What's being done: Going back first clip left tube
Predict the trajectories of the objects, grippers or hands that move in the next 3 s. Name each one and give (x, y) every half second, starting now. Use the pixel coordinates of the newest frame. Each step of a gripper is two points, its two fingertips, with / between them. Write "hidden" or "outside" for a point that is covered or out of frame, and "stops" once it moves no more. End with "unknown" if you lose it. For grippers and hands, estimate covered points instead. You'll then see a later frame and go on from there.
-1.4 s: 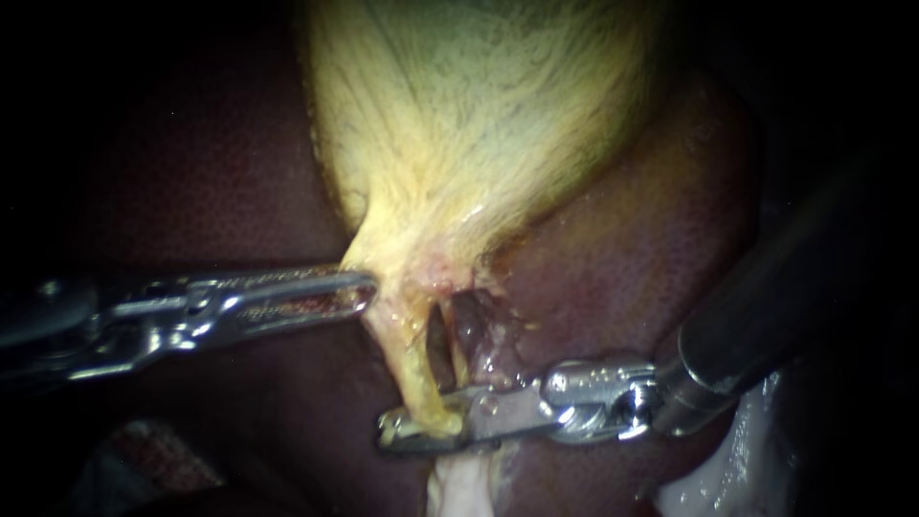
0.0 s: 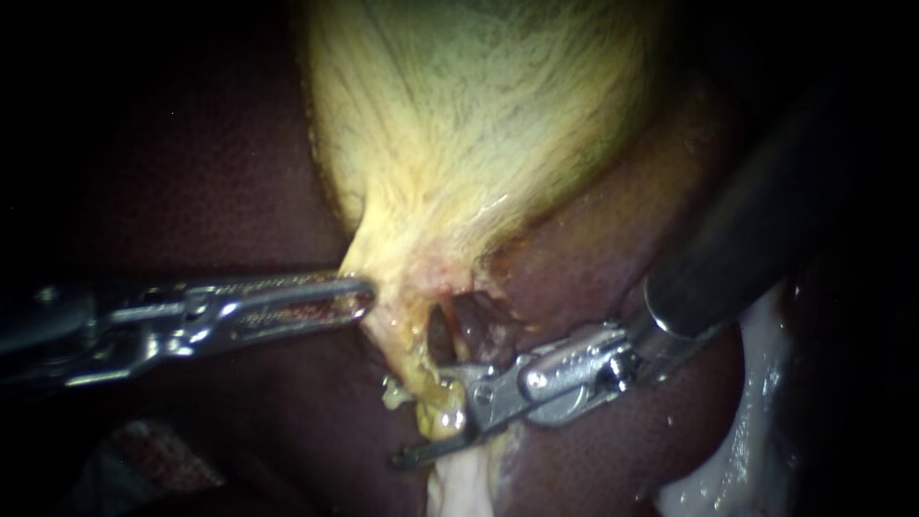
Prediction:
pale plastic surgical clip: (416, 395) (423, 405) (423, 409) (423, 406) (428, 404) (434, 405) (435, 405)
yellowish cystic duct: (414, 365) (414, 365) (412, 364) (414, 361) (426, 358) (446, 358) (449, 358)
left gripper: (375, 287)/(368, 306) (371, 288)/(365, 306) (368, 284)/(362, 304) (369, 280)/(363, 301) (392, 278)/(386, 298) (426, 277)/(421, 296) (431, 277)/(425, 296)
right gripper: (391, 378)/(392, 461) (397, 372)/(399, 458) (445, 350)/(450, 438) (508, 315)/(514, 408) (548, 296)/(555, 393) stops

